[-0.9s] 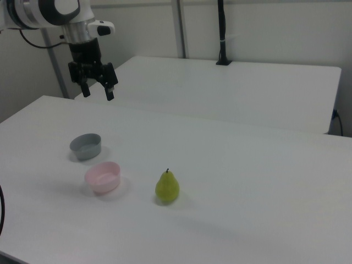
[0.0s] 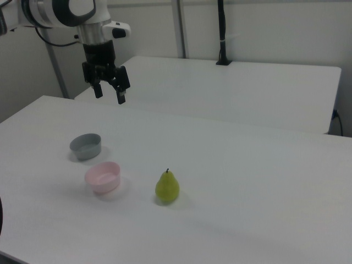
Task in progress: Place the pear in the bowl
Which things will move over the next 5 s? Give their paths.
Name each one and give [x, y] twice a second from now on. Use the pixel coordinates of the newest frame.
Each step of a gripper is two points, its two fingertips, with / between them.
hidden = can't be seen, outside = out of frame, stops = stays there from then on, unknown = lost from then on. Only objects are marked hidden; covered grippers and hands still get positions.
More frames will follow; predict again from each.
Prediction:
green pear: [167, 188] [167, 188] [167, 188] [167, 188] [167, 188] [167, 188] [168, 188] [168, 188] [167, 186] [160, 169] [153, 152]
gripper: [122, 103]/[101, 98] [122, 105]/[101, 100] [120, 107]/[98, 102] [134, 116]/[110, 111] [162, 136]/[136, 132] [175, 169]/[150, 166] [178, 184]/[153, 181] [178, 191]/[154, 188] [175, 192]/[157, 190] [173, 175]/[155, 174] [169, 155]/[150, 154]

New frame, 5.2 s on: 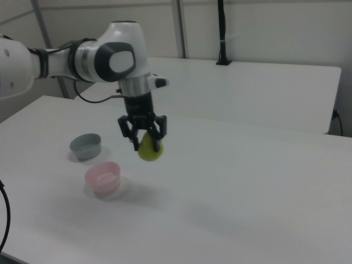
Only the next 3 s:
green pear: [150, 146] [119, 151] [95, 156] [98, 164] [101, 173] stops
gripper: [158, 151]/[140, 151] [105, 142]/[87, 143] [102, 162]/[85, 162] [107, 172]/[90, 173] [113, 168]/[89, 168] [120, 132]/[98, 129] [133, 124]/[112, 118]

